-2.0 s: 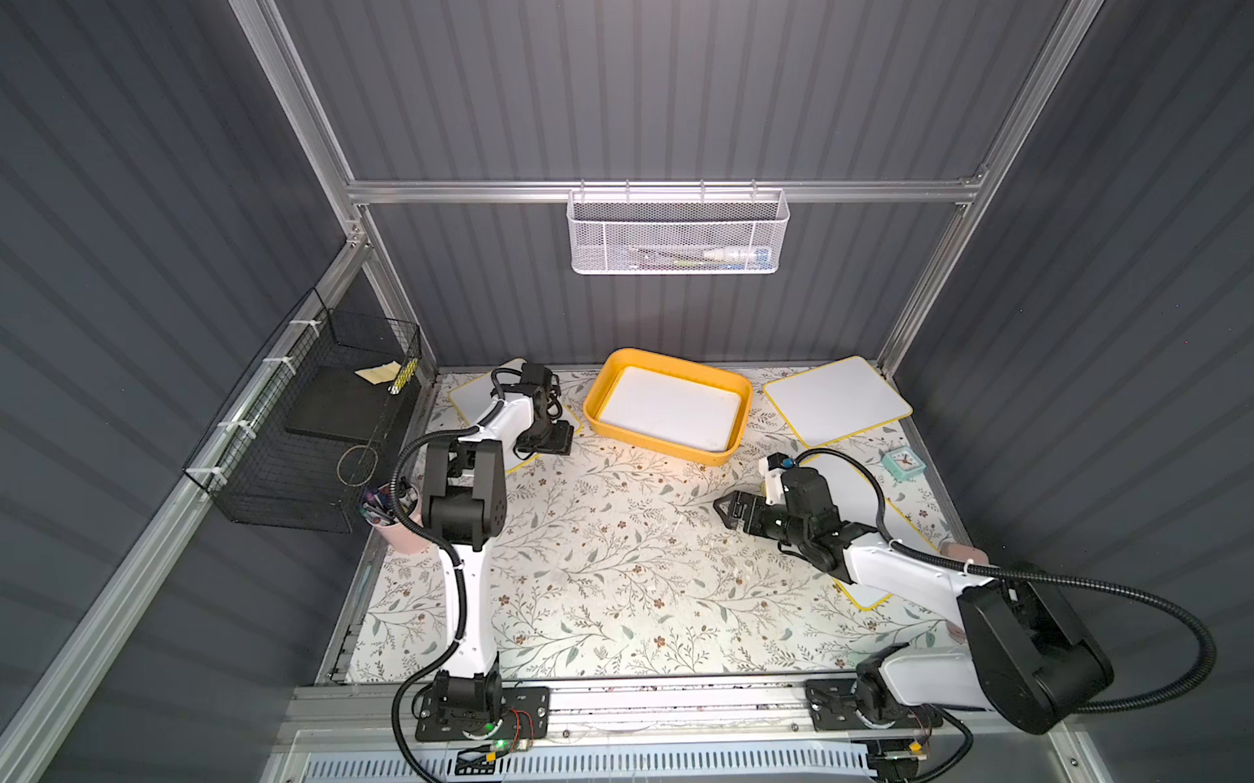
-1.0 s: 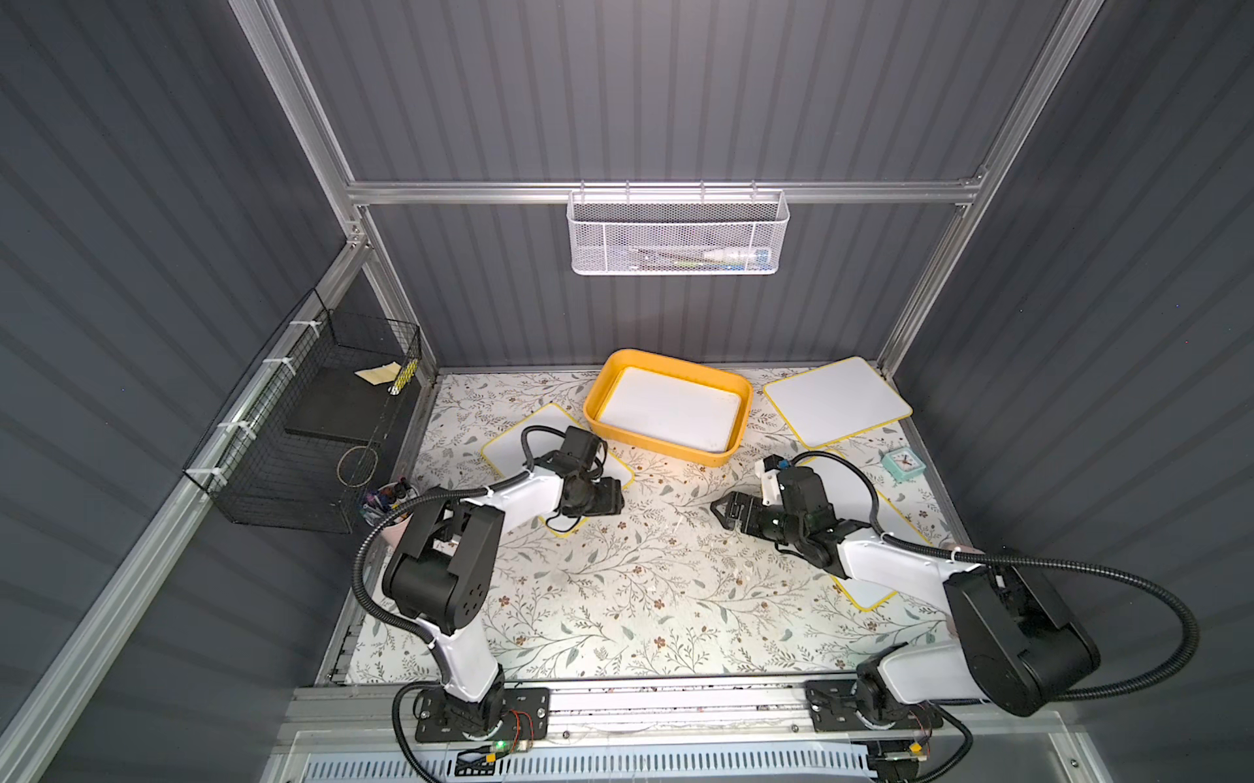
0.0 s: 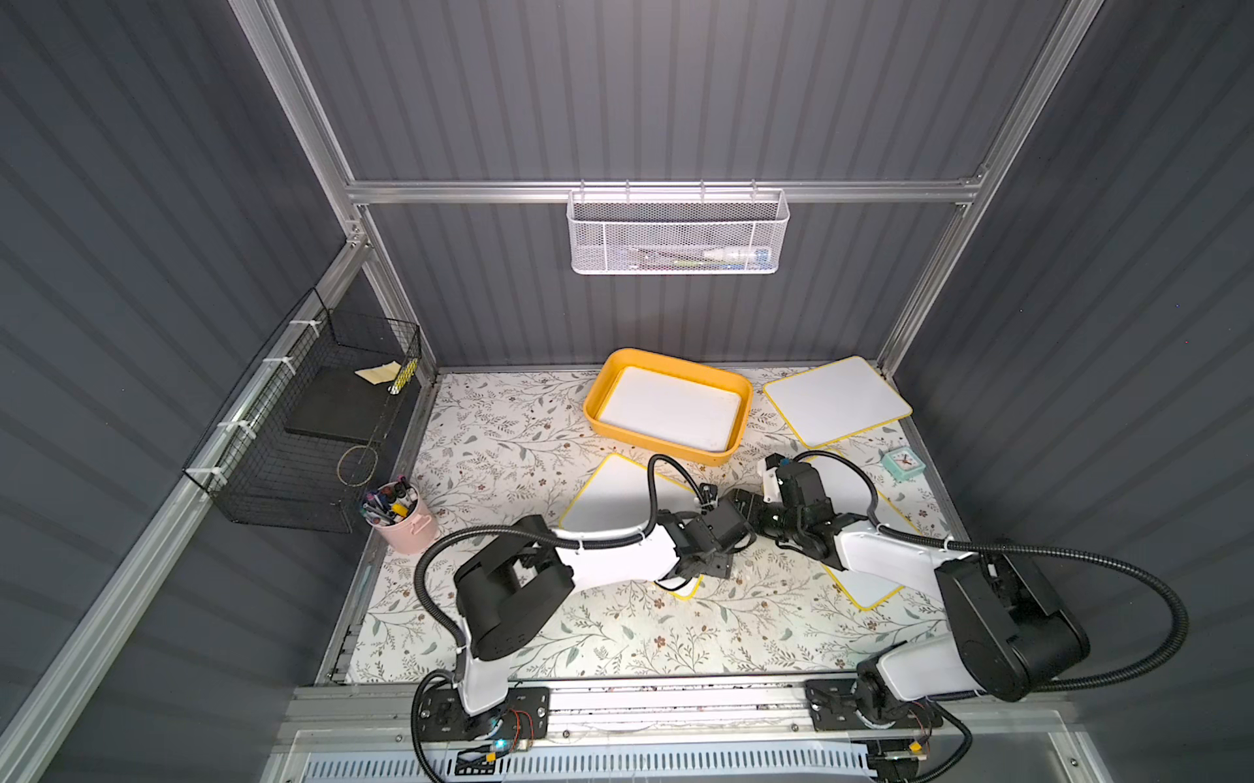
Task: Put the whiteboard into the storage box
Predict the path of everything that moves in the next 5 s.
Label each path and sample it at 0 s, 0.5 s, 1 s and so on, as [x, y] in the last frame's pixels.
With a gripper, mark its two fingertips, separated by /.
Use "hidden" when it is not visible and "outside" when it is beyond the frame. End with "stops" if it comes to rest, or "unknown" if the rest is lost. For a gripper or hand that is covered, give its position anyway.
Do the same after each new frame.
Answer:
robot's left gripper: [686, 546]/[721, 553] [608, 537]/[646, 535] [560, 574]/[598, 559] [575, 567]/[608, 547] [573, 552]/[602, 530] [554, 549]/[584, 528] [575, 533]/[601, 516] [577, 534]/[603, 521] [582, 533]/[607, 520] stops
robot's right gripper: [715, 502]/[748, 511] [709, 496]/[742, 504] [692, 495]/[724, 499] [679, 515]/[710, 517] [647, 573]/[680, 571] [676, 526]/[711, 532] [664, 527]/[697, 534] [657, 524]/[689, 532] stops

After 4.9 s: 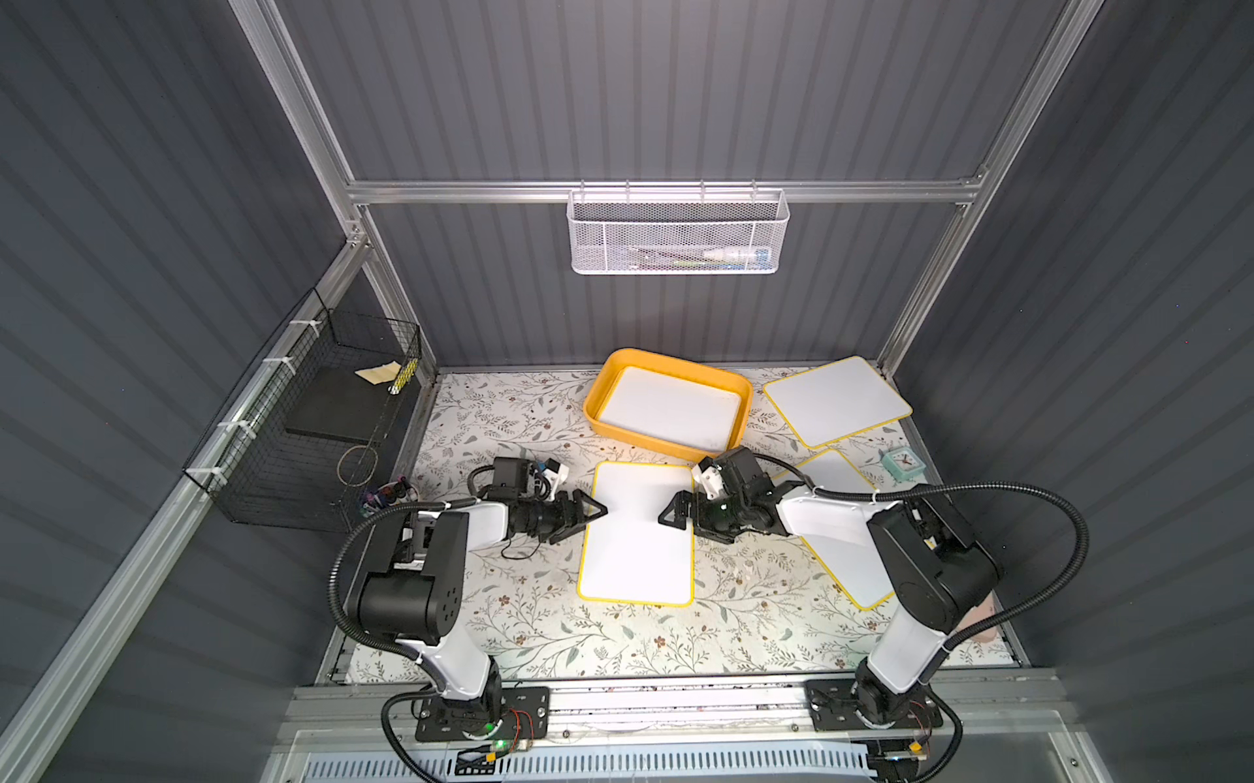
yellow-edged whiteboard: [639, 532] [639, 531] [643, 532] [643, 523] [644, 518] [645, 516] [645, 517] [646, 509] [643, 501] [625, 498] [611, 505]
robot's left gripper: [588, 528]/[608, 513] [589, 528]/[608, 511] [589, 534]/[607, 513] [589, 522]/[605, 499] [590, 512]/[603, 488] [592, 505]/[600, 482] [593, 516]/[593, 491] [593, 504]/[589, 481] [593, 490]/[587, 471] [590, 469]/[585, 453] [603, 495]/[606, 475]
robot's right gripper: [658, 519]/[689, 528] [657, 517]/[689, 526] [655, 512]/[687, 521] [655, 508]/[687, 517] [655, 508]/[687, 516] [655, 507]/[687, 516] [656, 499]/[688, 508] [657, 498]/[687, 506] [652, 495]/[678, 504] [636, 502]/[659, 513] [614, 536]/[634, 547]

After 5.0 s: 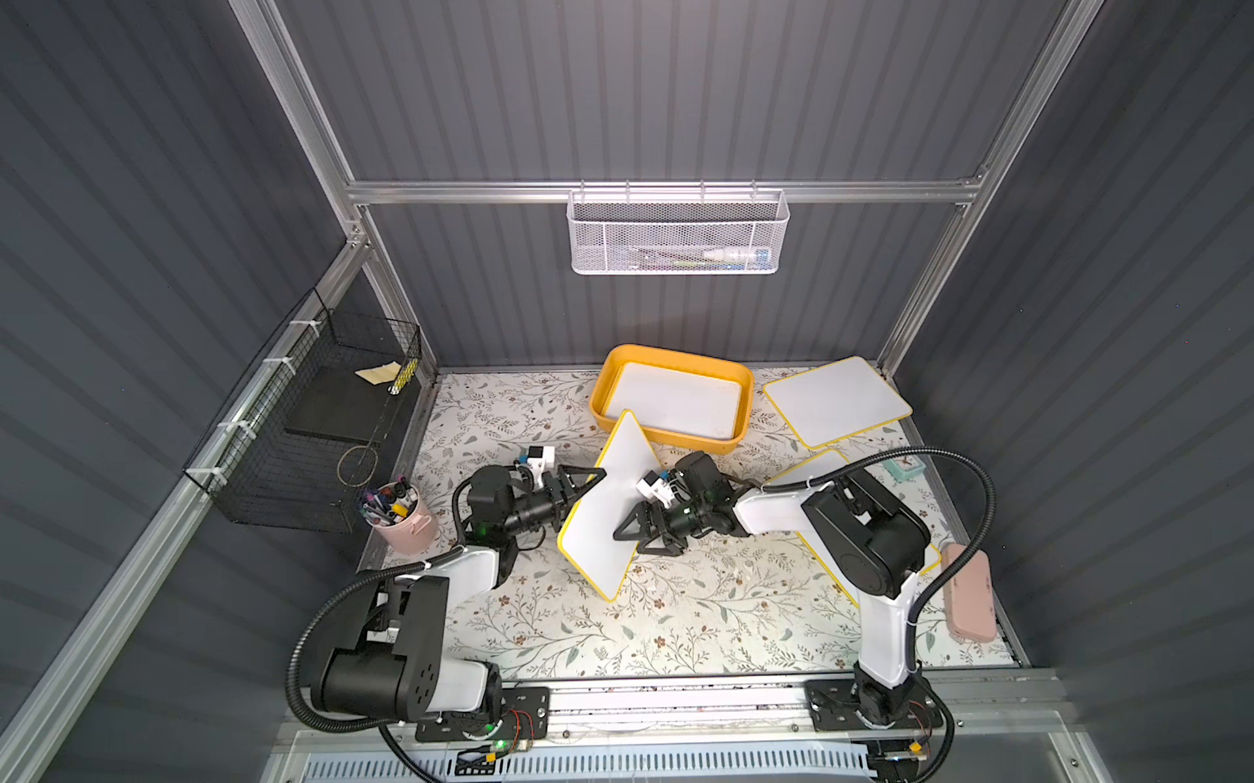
yellow-edged whiteboard: [611, 505] [607, 505] [602, 508] [600, 511] [600, 513] [601, 513] [604, 509] [602, 511] [574, 489] [579, 457] [584, 424]
robot's left gripper: [603, 495]/[606, 475] [598, 500]/[610, 480] [585, 495]/[604, 479] [576, 489]/[595, 478] [571, 497]/[586, 491] [572, 500]/[584, 496] [578, 500]/[579, 499] [574, 500]/[576, 499] [544, 484]/[545, 483] [553, 463]/[554, 462] [552, 435]/[552, 434]
robot's right gripper: [614, 536]/[634, 547] [615, 537]/[635, 546] [614, 537]/[636, 543] [615, 538]/[637, 543] [617, 541]/[640, 545] [617, 541]/[640, 545] [616, 540]/[639, 544] [616, 540]/[639, 543] [624, 534]/[649, 536] [639, 523]/[665, 521] [665, 502]/[692, 499]

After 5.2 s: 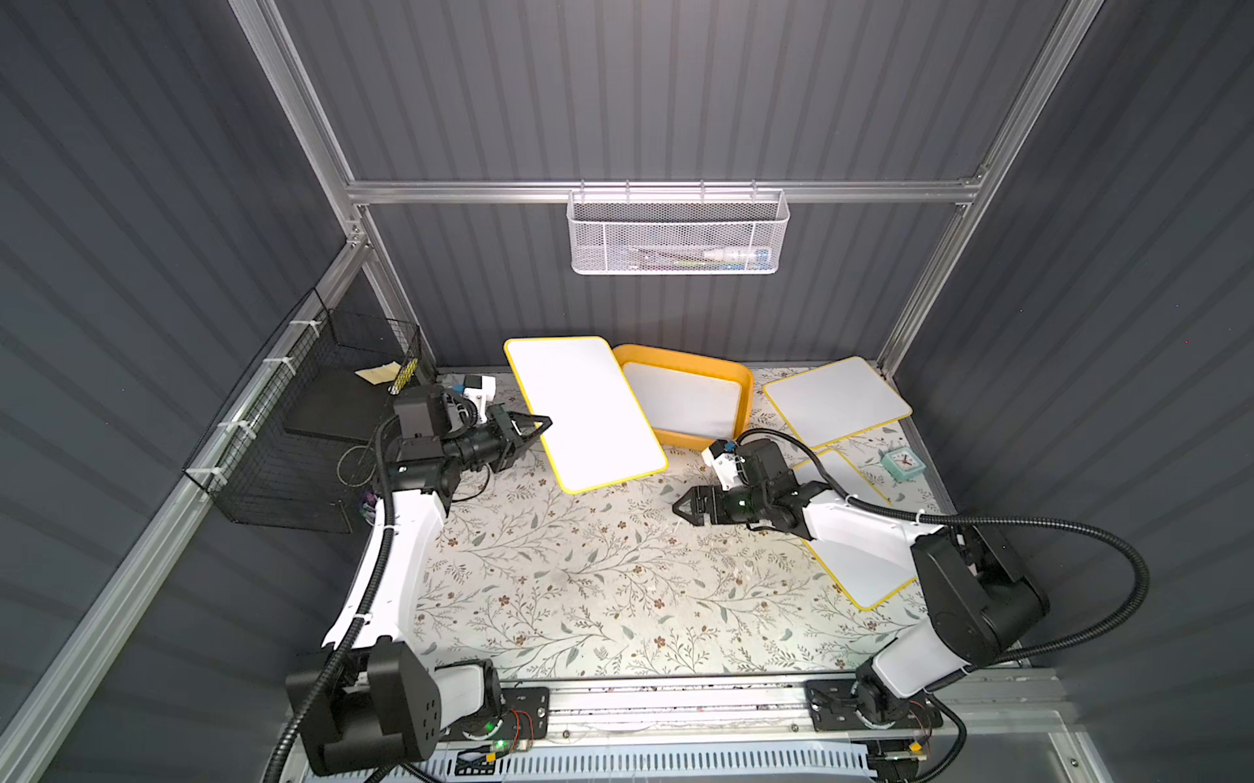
yellow-edged whiteboard: [586, 411] [582, 402] [611, 400] [626, 393] [630, 390] [633, 391] [643, 390] [656, 388] [666, 397] stops
robot's left gripper: [549, 423]/[549, 421] [549, 409]/[550, 407] [592, 416]/[593, 415] [615, 406]/[616, 405] [630, 406]/[631, 404] [635, 405]/[636, 403] [650, 404]/[650, 402] [669, 402]/[670, 400] [673, 413]/[675, 405] [662, 433]/[677, 395] [657, 403]/[681, 370]
robot's right gripper: [674, 506]/[703, 503] [692, 499]/[726, 498] [703, 494]/[738, 495] [711, 490]/[747, 493] [712, 489]/[748, 492] [711, 489]/[747, 493] [712, 489]/[748, 493] [716, 488]/[753, 492] stops

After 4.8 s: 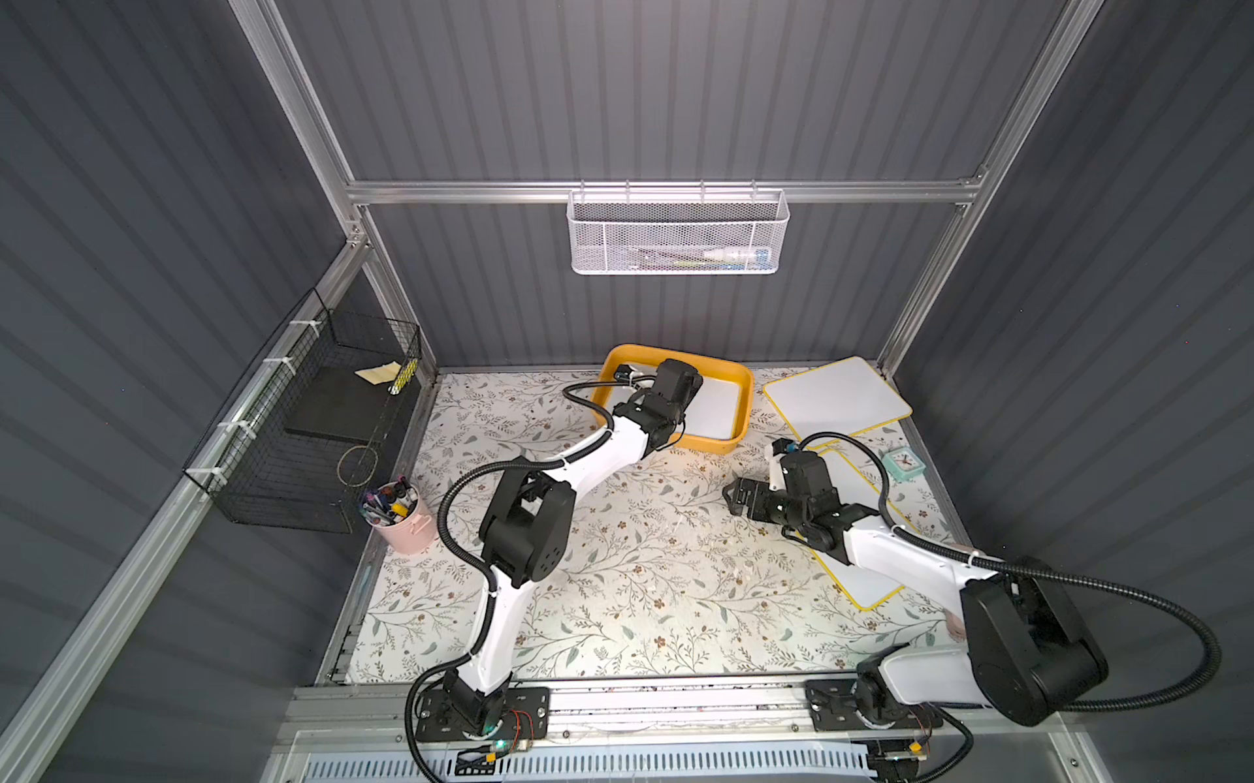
yellow-edged whiteboard: [672, 401] [672, 401] [674, 401] [670, 404] [648, 415] [608, 425] [584, 431] stops
orange storage box: [672, 397] [672, 397] [672, 397] [669, 400] [646, 413] [606, 423] [582, 429] stops
yellow-edged whiteboard: [850, 525] [850, 525] [850, 525] [850, 525] [850, 525] [850, 525] [850, 525] [850, 525] [850, 525] [837, 525] [803, 528]
robot's left gripper: [661, 406]/[683, 372] [639, 413]/[669, 386] [585, 391]/[624, 386] [564, 416]/[597, 413] [528, 444]/[562, 438] [471, 458]/[509, 443] [537, 426]/[580, 418] [570, 484]/[611, 481] [576, 492]/[617, 489] [587, 498]/[627, 496] [586, 498]/[625, 496]
robot's right gripper: [724, 488]/[762, 494] [727, 487]/[765, 494] [728, 488]/[766, 495] [728, 487]/[766, 495] [730, 487]/[767, 494] [732, 486]/[770, 494] [742, 488]/[780, 499] [730, 480]/[766, 491] [728, 483]/[766, 493] [728, 475]/[767, 483] [698, 482]/[733, 489]

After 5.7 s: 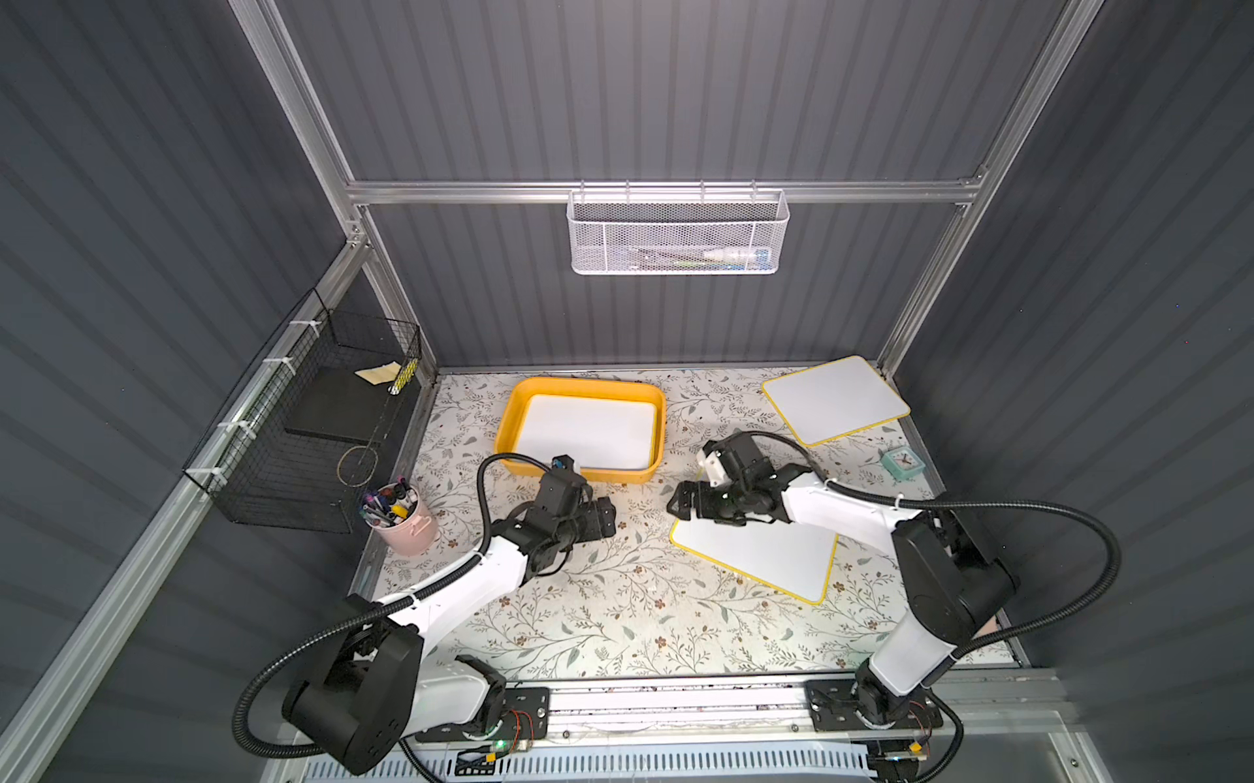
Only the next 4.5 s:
yellow-edged whiteboard: [756, 530] [756, 530] [757, 531] [755, 535] [736, 545] [718, 555] [710, 558] stops
robot's left gripper: [575, 518]/[614, 512] [611, 559]/[651, 556] [657, 552]/[694, 551] [676, 545]/[712, 543] [687, 535]/[722, 533] [671, 510]/[705, 506] [656, 532]/[692, 536] [659, 542]/[693, 550] [661, 537]/[693, 545] [659, 533]/[692, 539]
robot's right gripper: [668, 504]/[705, 508] [738, 476]/[778, 484] [760, 473]/[800, 483] [758, 480]/[797, 491] [750, 487]/[785, 500] [737, 517]/[771, 533] [734, 531]/[767, 547] [733, 542]/[766, 559] stops

